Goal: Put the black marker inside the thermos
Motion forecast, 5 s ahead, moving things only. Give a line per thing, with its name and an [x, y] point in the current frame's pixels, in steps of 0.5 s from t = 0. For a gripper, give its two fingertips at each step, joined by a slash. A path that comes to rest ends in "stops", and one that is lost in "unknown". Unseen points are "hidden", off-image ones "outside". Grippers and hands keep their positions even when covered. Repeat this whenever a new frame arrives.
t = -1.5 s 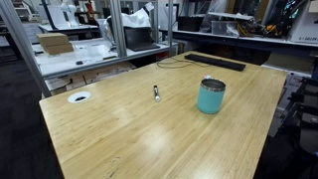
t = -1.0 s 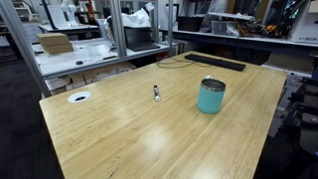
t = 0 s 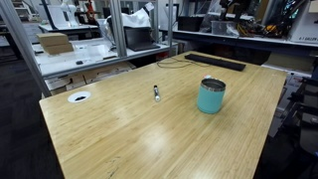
gripper: [234, 21]/[222, 19] [219, 28]/[204, 26] [214, 31]/[198, 30] [205, 46]/[188, 45] [187, 61]/[169, 62] [170, 66]/[152, 66] [162, 69]/[144, 68] [162, 69]/[144, 68] [162, 70]/[144, 69] [168, 78]/[151, 79] [168, 87]/[154, 88]

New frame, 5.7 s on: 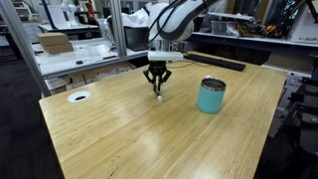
black and white marker: [158, 92] [156, 92] [159, 86] [164, 78] [181, 71] [193, 68] [195, 65] [201, 57] [211, 57] [214, 64] [214, 77]
gripper: [159, 90]/[155, 91] [157, 90]/[154, 90] [156, 80]/[152, 81] [166, 75]/[162, 75] [186, 66]/[182, 66] [194, 65]/[191, 65] [197, 60]/[193, 60] [205, 51]/[201, 50] [215, 48]/[211, 48] [217, 56]/[213, 56] [216, 63]/[212, 63]

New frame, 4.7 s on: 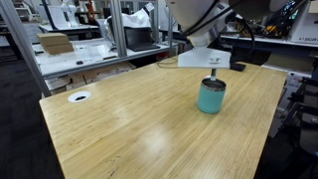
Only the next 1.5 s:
black and white marker: [214, 70] [214, 82] [214, 86] [214, 88]
gripper: [217, 60]/[212, 61] [219, 63]/[210, 63] [222, 59]/[202, 59] [220, 44]/[200, 43]

